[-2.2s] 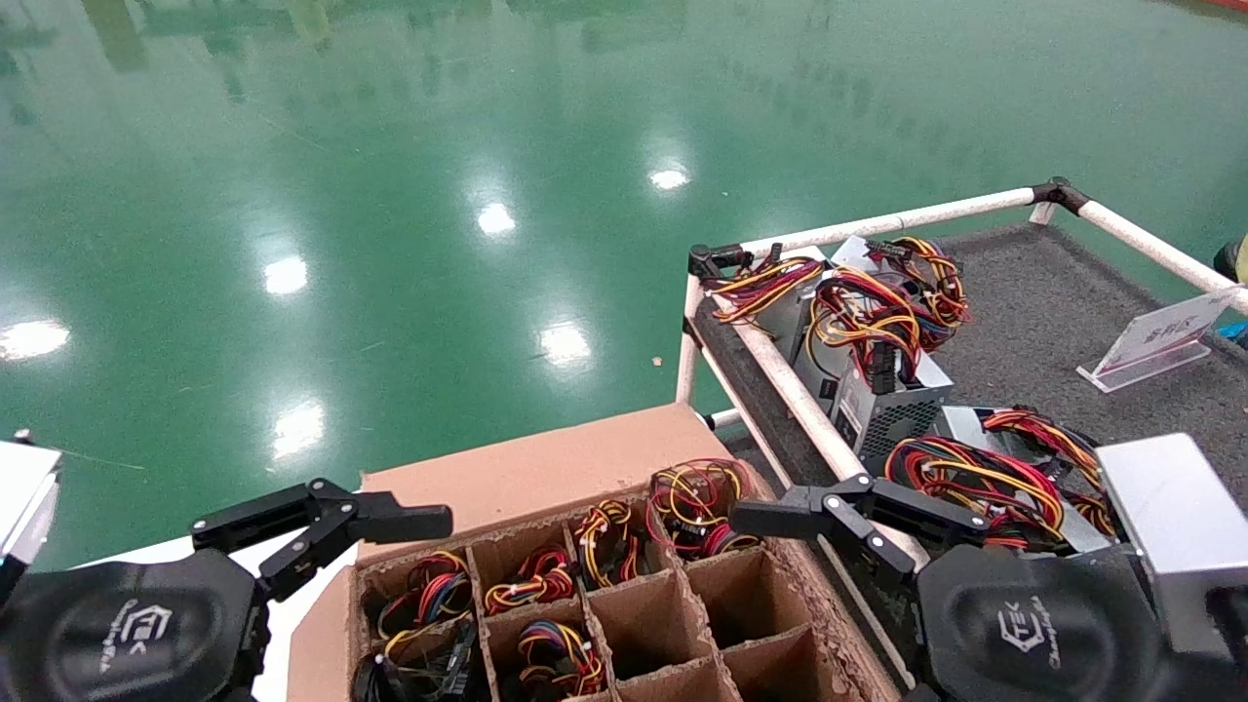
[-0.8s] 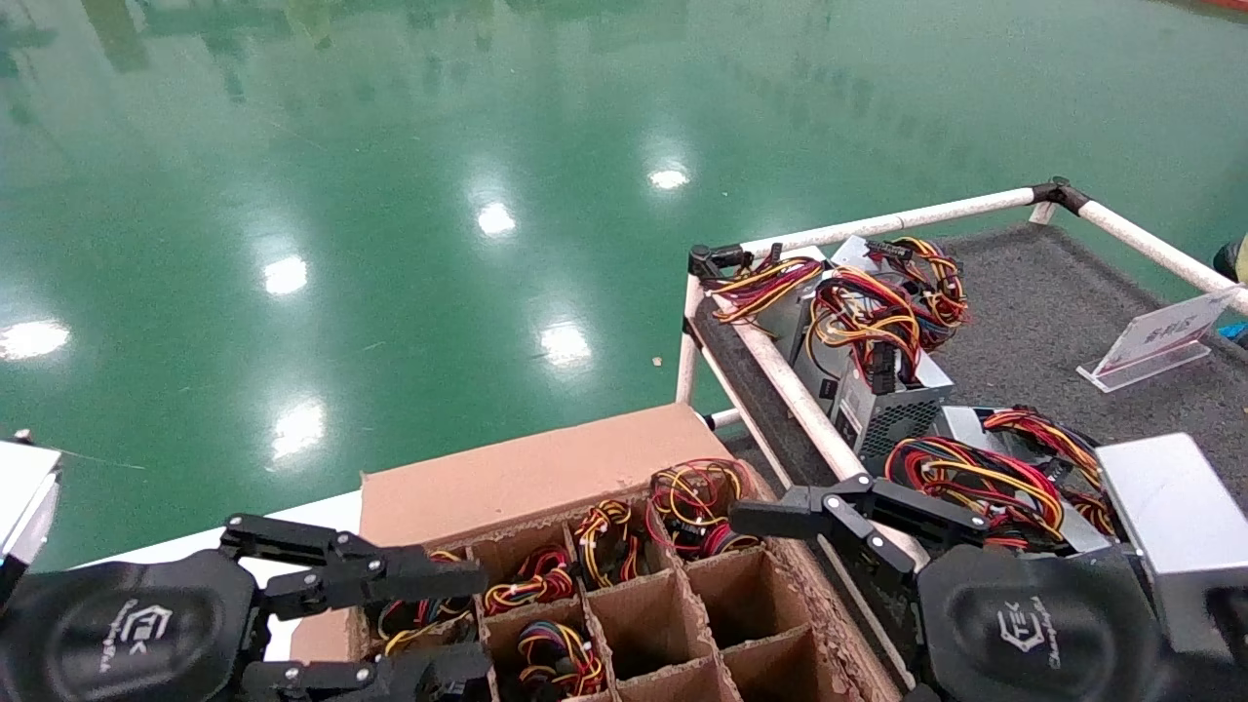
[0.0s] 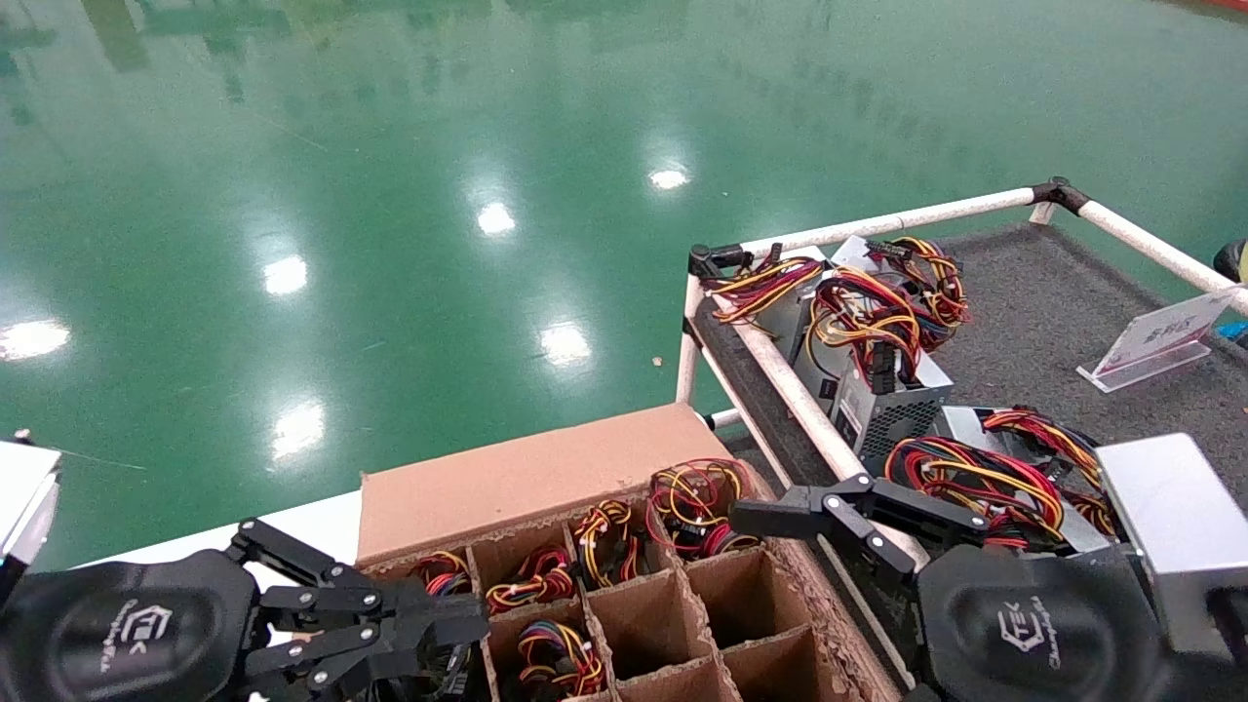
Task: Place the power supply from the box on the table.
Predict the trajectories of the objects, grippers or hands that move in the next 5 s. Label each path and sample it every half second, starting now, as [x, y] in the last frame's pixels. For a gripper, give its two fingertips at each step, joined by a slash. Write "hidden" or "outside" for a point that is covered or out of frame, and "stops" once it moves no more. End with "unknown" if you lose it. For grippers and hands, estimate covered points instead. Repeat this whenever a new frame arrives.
gray power supply with colored cables: [552, 673] [552, 673] [552, 673] [552, 673] [552, 673] [552, 673] [552, 673] [551, 674] [550, 677] [548, 674] [551, 586]
left gripper: [484, 608]/[487, 626] [482, 589]/[486, 647] [479, 564]/[483, 674] [463, 531]/[467, 700] [453, 521]/[458, 700] stops
right gripper: [733, 515]/[729, 700] [710, 574]/[708, 700] [684, 621]/[681, 700] [623, 623]/[616, 700] [581, 620]/[569, 700] [566, 610]/[550, 700] [555, 599]/[536, 700] [545, 604]/[527, 694] [536, 632]/[525, 675] [530, 631]/[528, 644] [530, 468]/[530, 482]

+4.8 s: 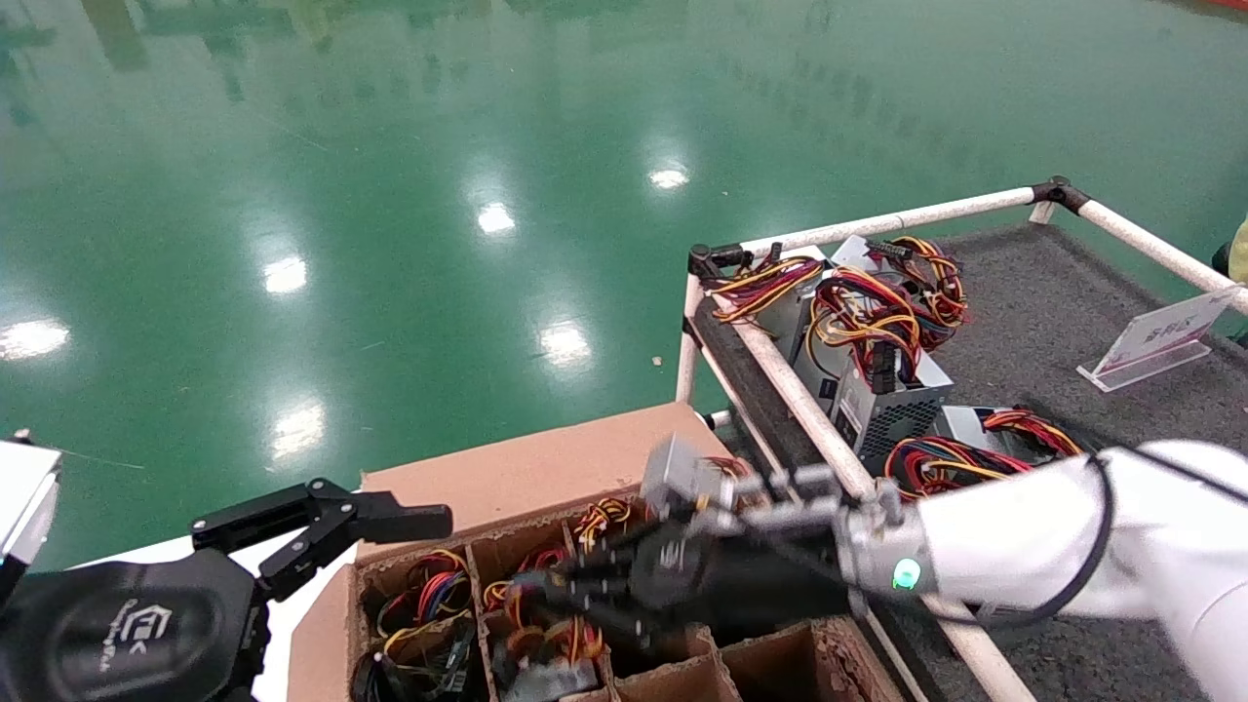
gray power supply with colored cables: [548, 661] [556, 474] [818, 294] [1013, 147] [1125, 183] [1162, 250] [1118, 312] [1064, 349] [1031, 374] [1011, 377] [1015, 380]
right gripper: [519, 579]/[519, 593] [548, 302]/[546, 316] outside outside outside outside [1213, 195]/[1209, 205] [1146, 236]/[1140, 245] [1082, 274]/[1076, 284] [1047, 282]/[1041, 292] [1050, 297]/[1041, 307]

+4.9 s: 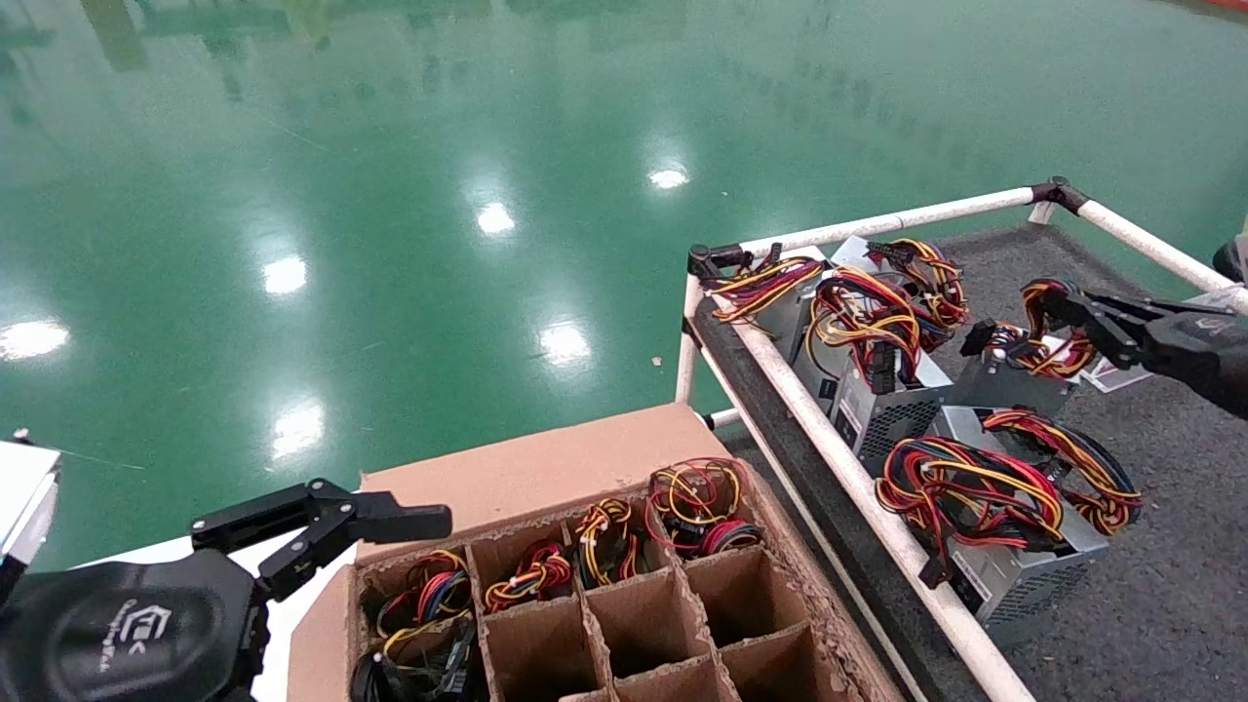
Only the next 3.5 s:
right gripper: [1047, 294]/[1041, 304] [1063, 306]/[1041, 318] [1075, 295]/[1022, 316] [1037, 279]/[969, 319] [950, 293]/[887, 362] [854, 338]/[806, 447] [738, 514]/[720, 657] [722, 535]/[718, 700]

